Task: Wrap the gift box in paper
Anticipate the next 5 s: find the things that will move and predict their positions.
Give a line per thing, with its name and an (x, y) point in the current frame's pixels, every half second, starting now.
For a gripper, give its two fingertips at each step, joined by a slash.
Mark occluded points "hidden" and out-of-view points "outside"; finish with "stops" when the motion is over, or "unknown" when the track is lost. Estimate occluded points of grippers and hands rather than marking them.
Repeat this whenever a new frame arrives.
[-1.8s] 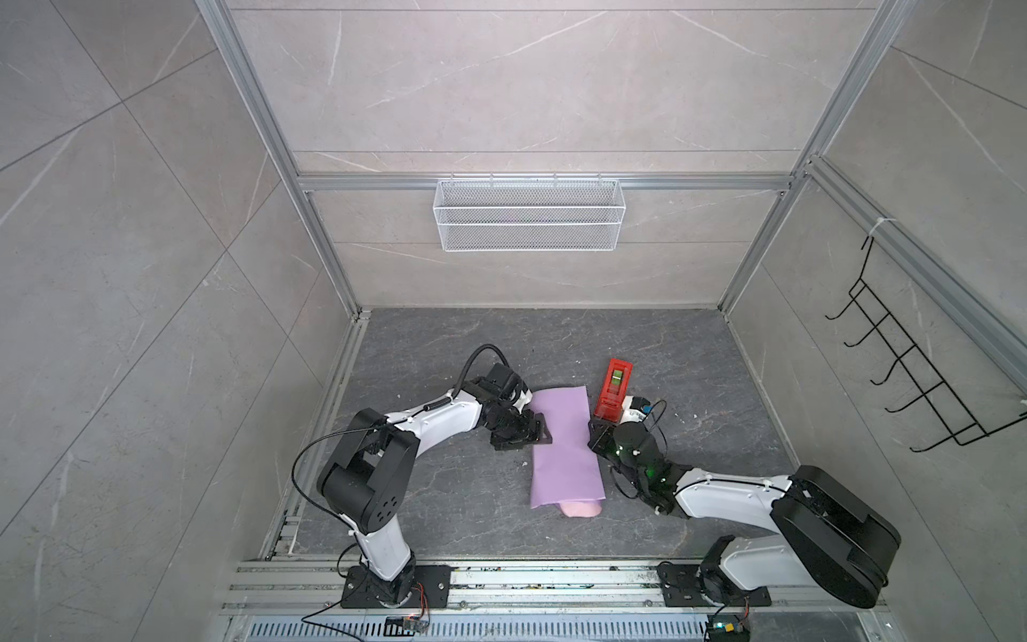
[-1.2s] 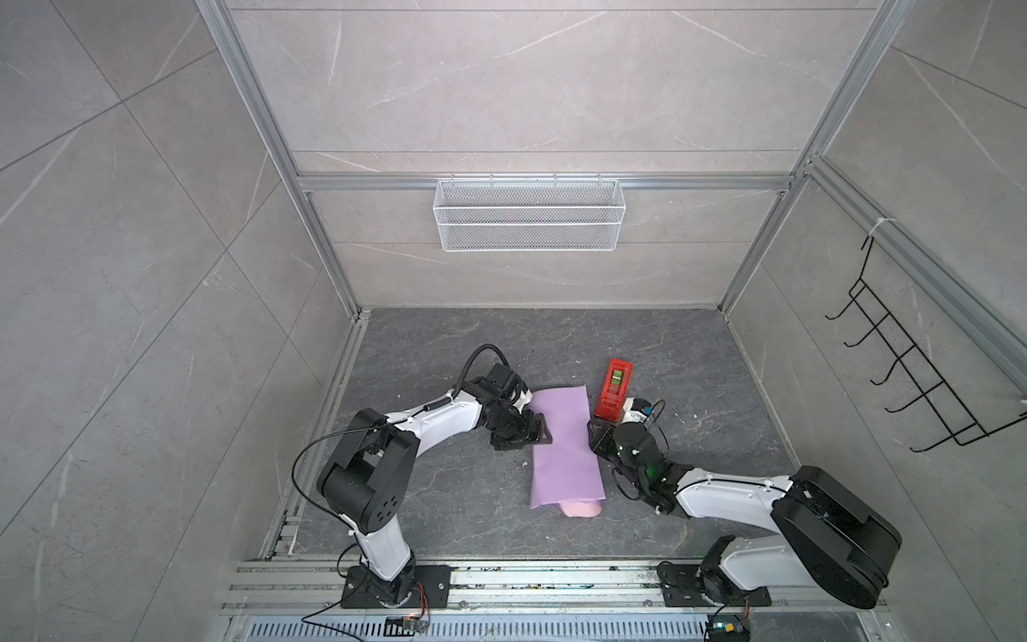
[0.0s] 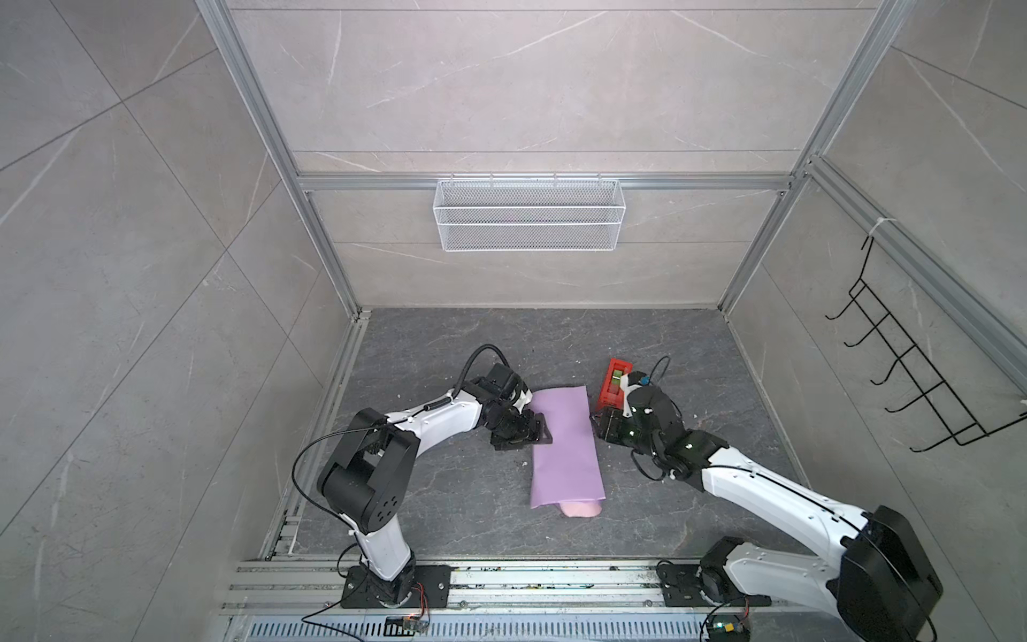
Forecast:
red tape dispenser: (613, 390) (613, 390) (613, 390) (613, 390) (613, 390) (613, 390) (614, 384) (615, 372) stops
right gripper: (595, 430)/(592, 414) (582, 434)/(579, 420) (578, 435)/(577, 422) (577, 432)/(576, 421) (592, 422)/(589, 412) (604, 421)/(600, 413) (611, 415)/(609, 407) (610, 401)/(608, 393) (603, 405)/(602, 396) (581, 440)/(581, 431) (569, 443)/(567, 433)

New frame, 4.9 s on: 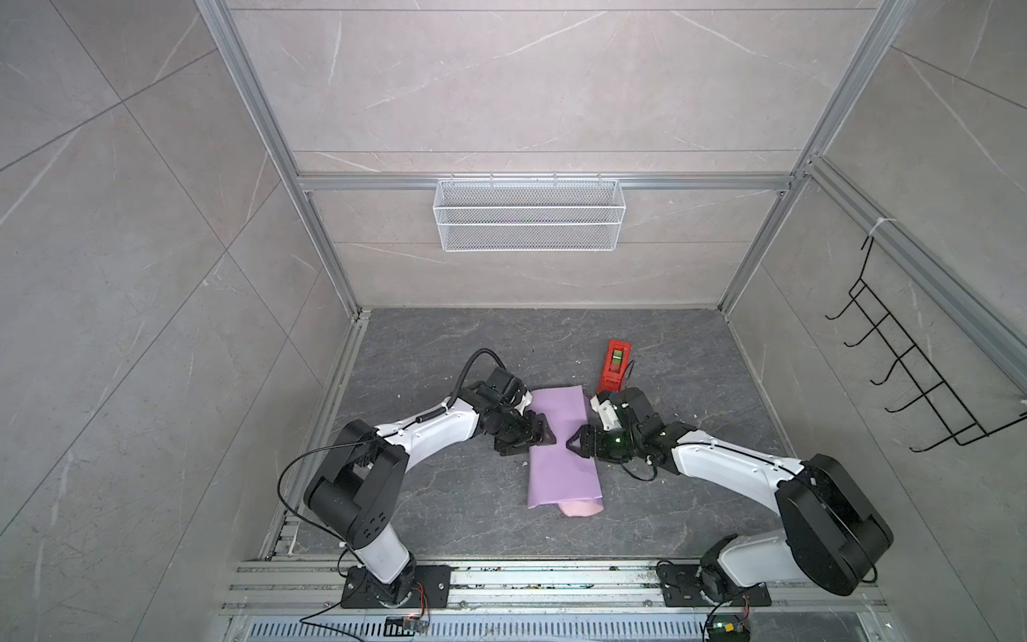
gift box in purple wrapping paper: (563, 448) (554, 424) (550, 414) stops
left gripper: (555, 443)/(549, 429) (547, 421)/(541, 407) (546, 408)/(540, 395) (556, 404)/(550, 392) (562, 404)/(555, 392) (562, 404)/(555, 392) (560, 401)/(554, 388) (547, 415)/(542, 403) (532, 449)/(529, 437) stops
right gripper: (570, 449)/(568, 440) (565, 415)/(562, 405) (568, 459)/(560, 446) (562, 504)/(549, 485) (550, 506)/(539, 483) (543, 512)/(528, 492) (554, 507)/(538, 489) (577, 475)/(566, 458) (577, 449)/(571, 436) stops

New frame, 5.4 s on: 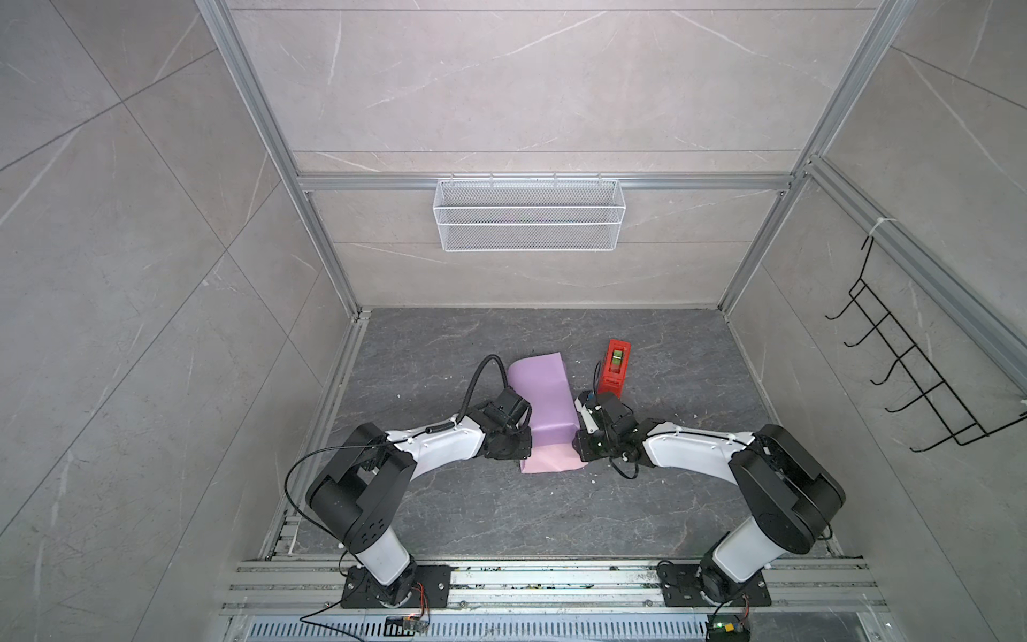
left gripper: (530, 457)/(531, 445) (531, 458)/(531, 446) (532, 459)/(532, 446) (532, 459)/(533, 446) (531, 459)/(533, 446) (531, 464)/(533, 451) (531, 469)/(533, 456) (532, 469)/(533, 456) (530, 469)/(531, 456) (531, 463)/(542, 446) (533, 455)/(554, 437)
right gripper: (578, 456)/(573, 443) (576, 458)/(571, 444) (576, 457)/(571, 443) (577, 459)/(573, 444) (579, 462)/(576, 446) (579, 462)/(575, 446) (579, 462)/(575, 446) (579, 470)/(577, 453) (579, 472)/(578, 454) (584, 475)/(582, 457) (591, 478)/(587, 459)

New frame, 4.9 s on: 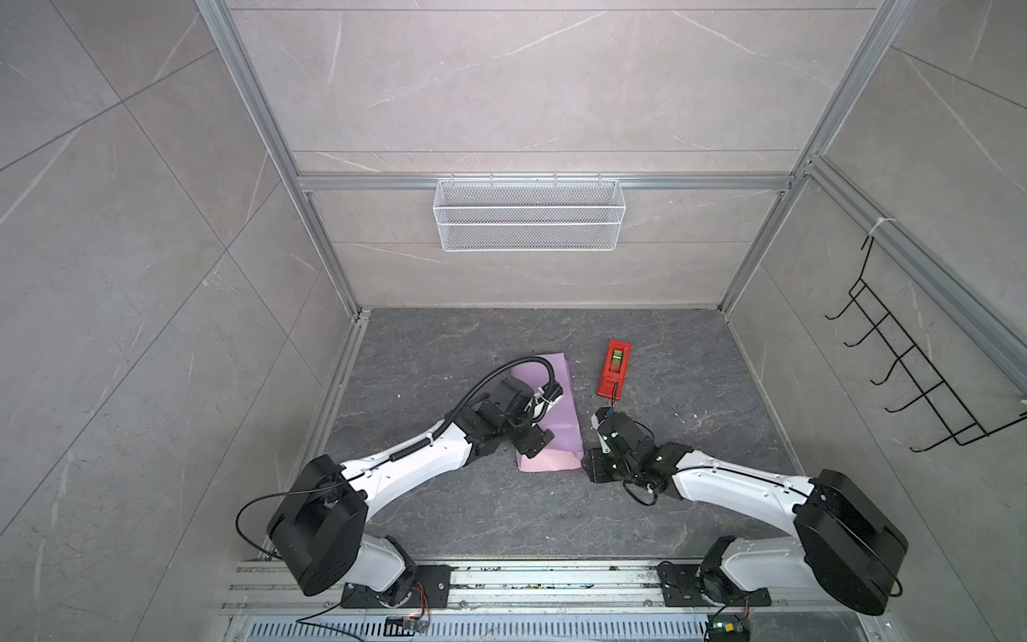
left gripper: (533, 457)/(552, 437) (534, 449)/(560, 438) (530, 449)/(555, 443) (528, 449)/(555, 444) (526, 452)/(554, 448) (529, 448)/(557, 445) stops
right gripper: (589, 478)/(586, 459) (595, 478)/(592, 459) (589, 473)/(581, 456) (581, 466)/(573, 447) (581, 462)/(573, 443) (581, 461)/(573, 441) (581, 460)/(573, 441) (580, 455)/(571, 434) (578, 439)/(568, 420) stops

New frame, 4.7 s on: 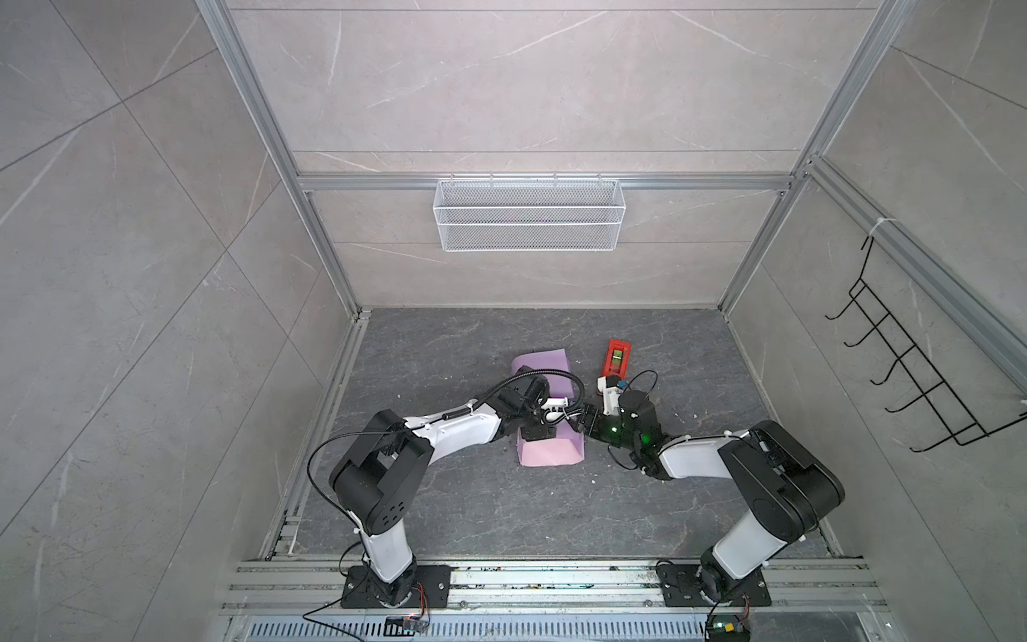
right gripper: (578, 430)/(568, 416) (578, 431)/(568, 416) (578, 432)/(568, 416) (579, 433)/(569, 417) (586, 435)/(578, 419) (602, 445)/(594, 427) (590, 449)/(582, 431) (579, 451)/(570, 433) (571, 451)/(562, 433) stops

